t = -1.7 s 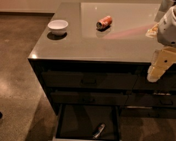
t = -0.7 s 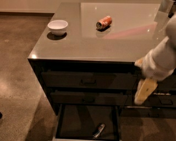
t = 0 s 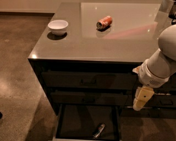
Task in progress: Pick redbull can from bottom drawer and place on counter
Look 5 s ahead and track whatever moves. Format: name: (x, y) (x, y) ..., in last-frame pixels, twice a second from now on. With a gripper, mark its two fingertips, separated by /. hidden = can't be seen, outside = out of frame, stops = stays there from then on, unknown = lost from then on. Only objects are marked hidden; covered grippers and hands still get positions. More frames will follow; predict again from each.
robot gripper: (133, 70)/(136, 109) (120, 84)/(127, 119) (112, 93)/(121, 127) (105, 99)/(117, 131) (98, 103)/(114, 132) (96, 104)/(113, 131) (94, 105)/(112, 129) (90, 105)/(110, 125) (89, 109)/(109, 124) (90, 113)/(110, 125) (91, 114)/(111, 125)

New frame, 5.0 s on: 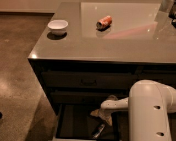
blue and silver Red Bull can: (99, 131) (99, 131) (99, 131) (98, 131) (97, 129) (98, 126) (101, 121) (105, 117) (111, 116) (115, 113) (113, 111)
robot gripper: (91, 114)/(111, 125) (90, 119)/(110, 130) (90, 123)/(108, 134) (93, 127)/(103, 133) (94, 125)/(101, 131) (95, 122)/(101, 128) (98, 117)/(104, 123) (103, 112)/(108, 120) (109, 110)/(114, 117) (113, 108)/(118, 114) (112, 105)/(116, 112)

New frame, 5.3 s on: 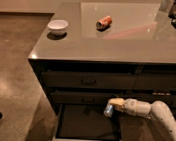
blue and silver Red Bull can: (111, 106) (109, 100) (106, 91) (105, 78) (103, 65) (100, 56) (95, 47) (93, 42) (93, 41) (92, 40) (87, 39)
robot gripper: (109, 101)/(114, 107) (107, 95)/(112, 101) (103, 88)/(109, 93) (102, 74)/(108, 79) (100, 60)/(106, 66) (96, 51)/(103, 57) (91, 43)/(100, 50) (89, 36)/(97, 44) (88, 35)/(98, 43) (87, 32)/(98, 42) (84, 28)/(101, 45)

